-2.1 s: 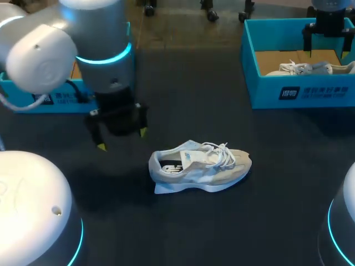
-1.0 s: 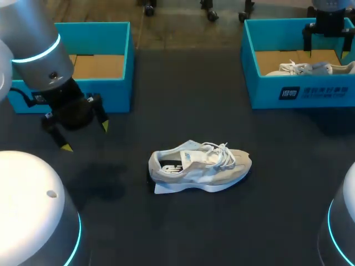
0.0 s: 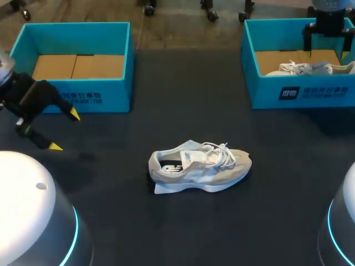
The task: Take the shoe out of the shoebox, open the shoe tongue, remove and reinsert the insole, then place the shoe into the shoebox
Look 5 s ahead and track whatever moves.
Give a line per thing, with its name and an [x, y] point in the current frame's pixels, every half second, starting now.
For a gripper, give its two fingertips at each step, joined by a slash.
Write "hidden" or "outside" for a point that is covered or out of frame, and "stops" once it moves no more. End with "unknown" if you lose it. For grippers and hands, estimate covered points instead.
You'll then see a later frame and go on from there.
robot's left gripper: [77, 123]/[62, 149] [69, 126]/[59, 153] [78, 133]/[70, 159] [91, 145]/[84, 170] [95, 151]/[89, 177] [95, 151]/[89, 177] [97, 151]/[91, 177] [112, 154]/[110, 180] [133, 157]/[134, 182] [148, 161]/[152, 185] [158, 160]/[163, 184]

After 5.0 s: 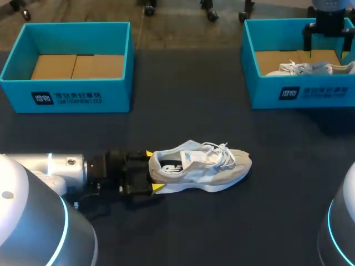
white and beige sneaker: [200, 168] [200, 168] [200, 167] [194, 168] stops
black insole with white logo: [197, 170] [197, 170] [197, 169] [192, 170] stops
robot's left gripper: [158, 160]/[163, 184] [163, 160]/[167, 184] [166, 163]/[169, 183] [162, 162]/[163, 183] stops
robot's right gripper: [311, 57]/[340, 57] [311, 57]/[340, 57] [311, 57]/[340, 57] [311, 57]/[340, 57] [311, 57]/[340, 57] [305, 59]/[334, 59] [278, 61]/[307, 61] [248, 65]/[278, 65] [225, 83]/[255, 84] [206, 103]/[236, 99] [204, 107]/[235, 104]

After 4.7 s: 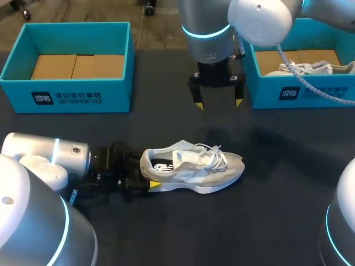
robot's right gripper: [205, 107]/[235, 104] [201, 108]/[232, 105] [191, 124]/[223, 125] [174, 142]/[206, 142] [168, 149]/[199, 148] [166, 160]/[195, 155] [173, 169]/[201, 160] [182, 167]/[201, 160] [193, 163]/[200, 161] [209, 157]/[215, 156] [223, 154]/[229, 152]

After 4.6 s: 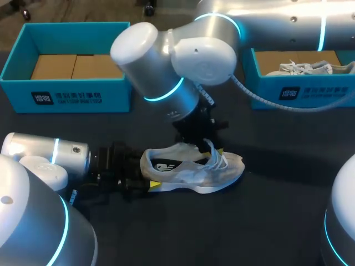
robot's right gripper: [213, 156]/[219, 154] [225, 154]/[232, 152] [233, 156]/[241, 155] [235, 161]/[244, 161] [231, 150]/[254, 149] [223, 129]/[252, 125] [202, 105]/[230, 91] [185, 96]/[203, 76] [181, 97]/[182, 95] [175, 121]/[175, 121] [177, 122]/[177, 122]

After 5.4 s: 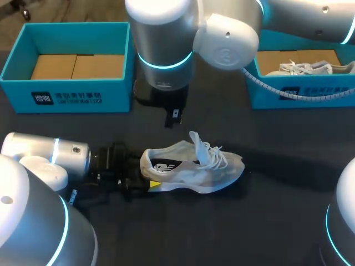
robot's right gripper: [178, 123]/[178, 123] [174, 135]/[174, 135] [173, 156]/[173, 156] [183, 162]/[183, 162] [182, 161]/[182, 156] [177, 168]/[176, 159] [172, 176]/[172, 173] [179, 179]/[179, 179] [184, 168]/[184, 168] [182, 163]/[182, 156] [180, 164]/[181, 154]

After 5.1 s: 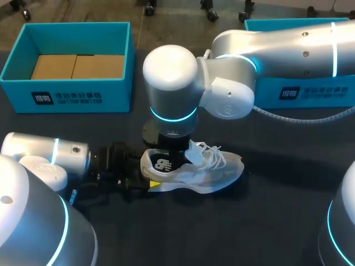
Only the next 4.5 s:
black insole with white logo: [190, 169] [190, 170] [190, 169] [190, 164] [185, 159] [178, 154] [174, 152] stops
robot's right gripper: [179, 164]/[181, 154] [178, 167]/[179, 164] [181, 168]/[181, 167] [187, 157]/[187, 157] [181, 143]/[181, 143] [171, 137]/[171, 137] [163, 138]/[163, 138] [165, 144]/[162, 135] [166, 146]/[163, 139] [170, 146]/[168, 139]

